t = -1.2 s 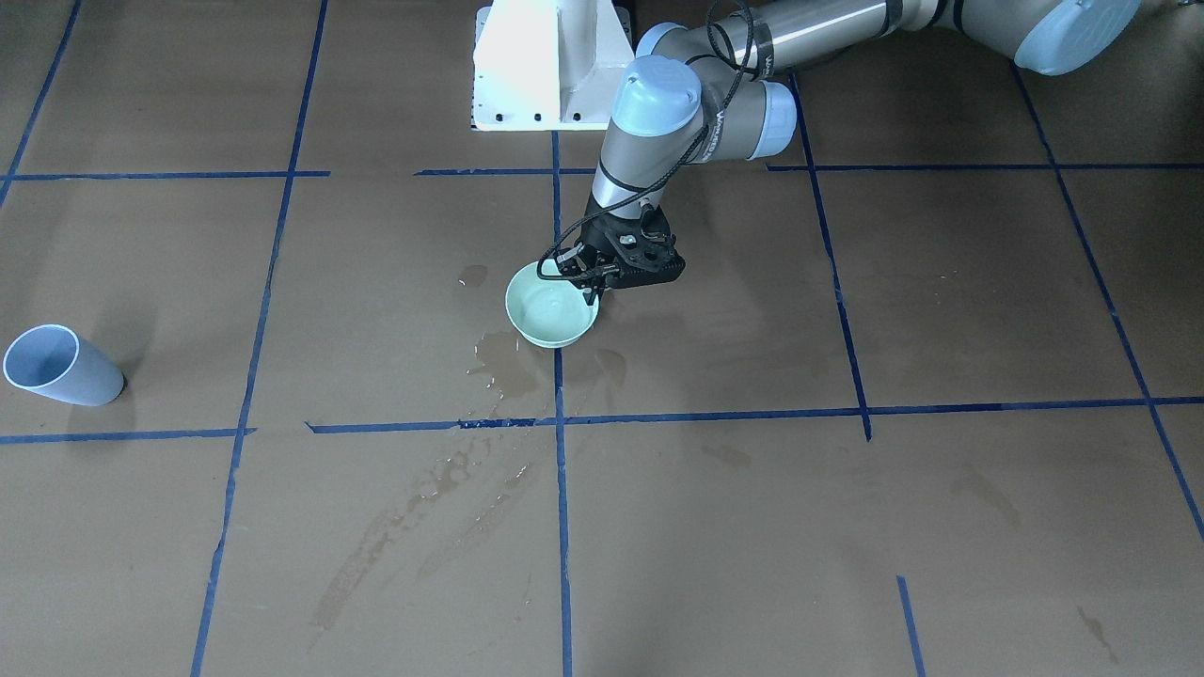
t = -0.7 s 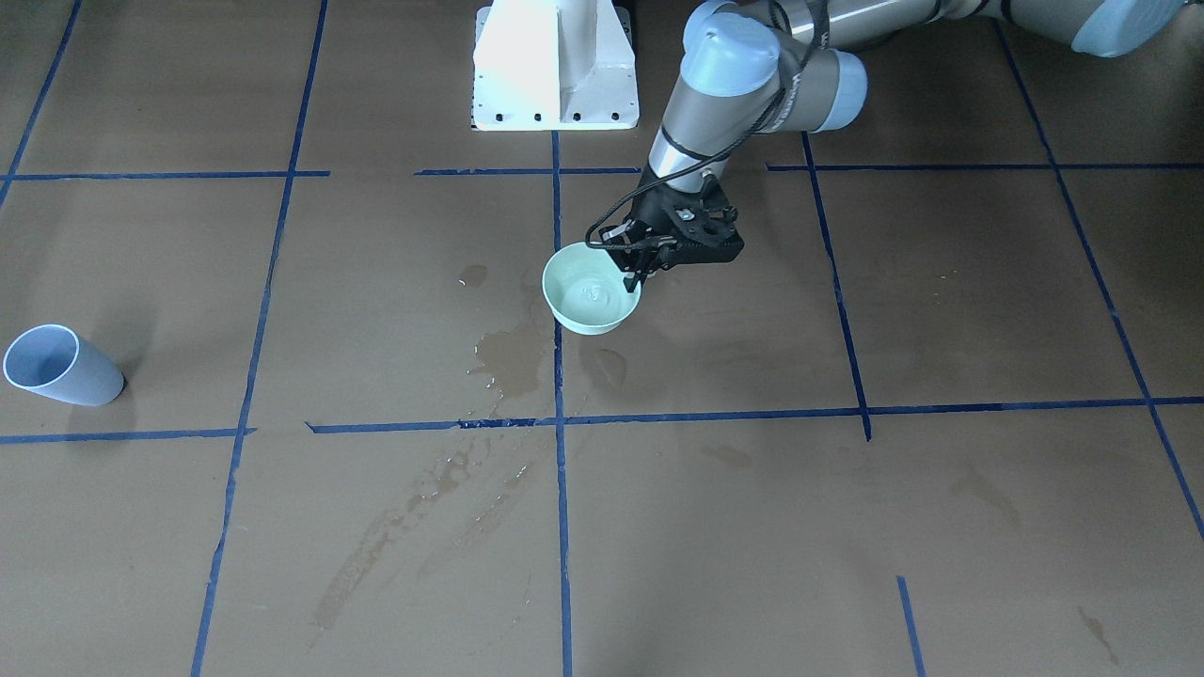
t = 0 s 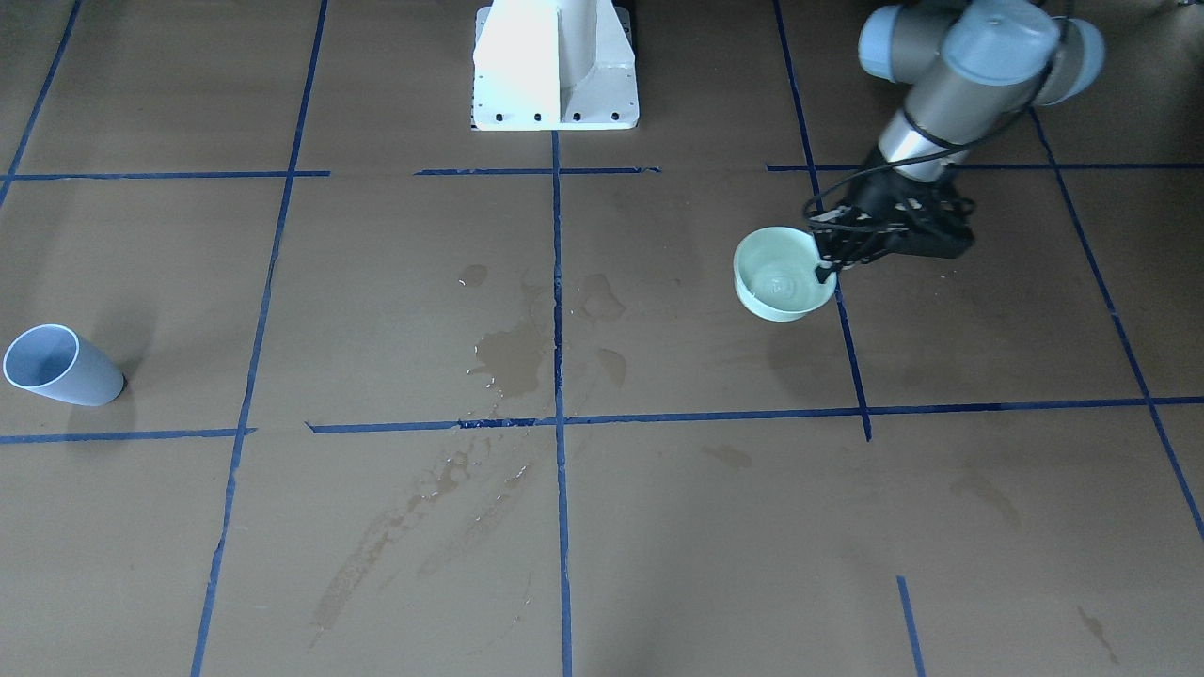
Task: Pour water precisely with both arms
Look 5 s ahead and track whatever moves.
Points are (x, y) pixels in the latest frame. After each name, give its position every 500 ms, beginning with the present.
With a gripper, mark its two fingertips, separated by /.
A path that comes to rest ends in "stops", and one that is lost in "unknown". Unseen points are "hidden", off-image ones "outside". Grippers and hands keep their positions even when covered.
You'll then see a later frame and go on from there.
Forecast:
pale green bowl: (785, 273) (933, 284) (956, 293) (978, 302) stops
robot's left gripper: (820, 283)/(818, 283) (963, 295)/(962, 295) (1011, 306)/(1009, 305) (1019, 311)/(1017, 311) (1033, 313)/(1006, 309) (1076, 312)/(1024, 301) (1172, 303)/(1106, 288) outside outside outside outside

